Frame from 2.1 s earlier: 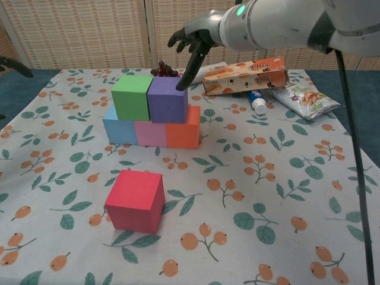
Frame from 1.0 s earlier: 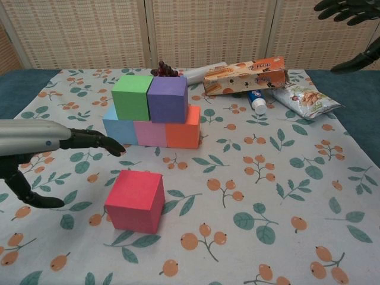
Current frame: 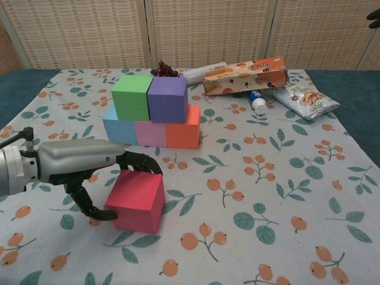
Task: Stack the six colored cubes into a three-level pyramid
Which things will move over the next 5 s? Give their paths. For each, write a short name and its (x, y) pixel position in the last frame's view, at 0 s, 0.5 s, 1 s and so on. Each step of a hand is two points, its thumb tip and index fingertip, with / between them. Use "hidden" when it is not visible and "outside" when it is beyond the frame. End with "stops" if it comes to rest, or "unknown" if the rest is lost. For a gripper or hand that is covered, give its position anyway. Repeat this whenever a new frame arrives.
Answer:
red cube: (135, 201) (134, 163) (127, 61) (142, 44) (151, 57) (144, 63) (145, 64) (146, 66) stops
left hand: (116, 216)/(161, 175) (116, 178)/(157, 134) (110, 68)/(145, 29) (127, 47)/(157, 15) (138, 60)/(166, 31) (130, 65)/(161, 39) (131, 66)/(163, 41) (132, 66)/(165, 42) (133, 67)/(166, 43) stops
right hand: (379, 82)/(367, 18) (379, 77)/(375, 13) outside outside outside outside outside outside outside outside outside

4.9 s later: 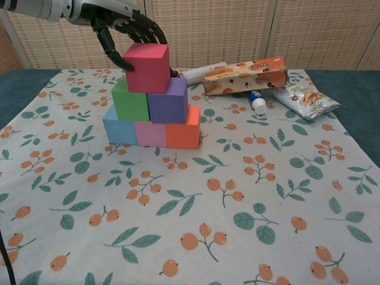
left hand: (133, 69)/(166, 45) (129, 71)/(168, 42) (126, 59)/(167, 26) (76, 56)/(108, 19) (41, 97)/(73, 62) (56, 142)/(77, 115) (75, 142)/(90, 121) (82, 147)/(96, 125) (88, 148)/(101, 127) (88, 148)/(101, 127) (82, 132)/(98, 109)
right hand: outside outside outside (379, 62)/(373, 5) (340, 84)/(321, 36) (280, 116)/(254, 81) (254, 137)/(230, 106) (230, 145)/(209, 115) (218, 146)/(199, 117) (222, 144)/(202, 116) (224, 127)/(202, 97)

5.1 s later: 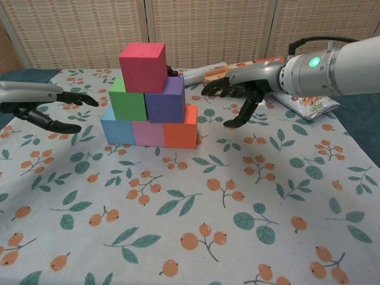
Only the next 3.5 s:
left hand: (80, 129)/(98, 105) (91, 131)/(109, 107) (94, 132)/(110, 108) (94, 134)/(111, 110) (81, 128)/(98, 102) (61, 118)/(79, 90) outside outside
right hand: (224, 124)/(202, 93) (209, 126)/(189, 96) (207, 128)/(186, 98) (206, 129)/(185, 97) (228, 114)/(206, 82) (290, 82)/(268, 42) (344, 61)/(324, 12) outside

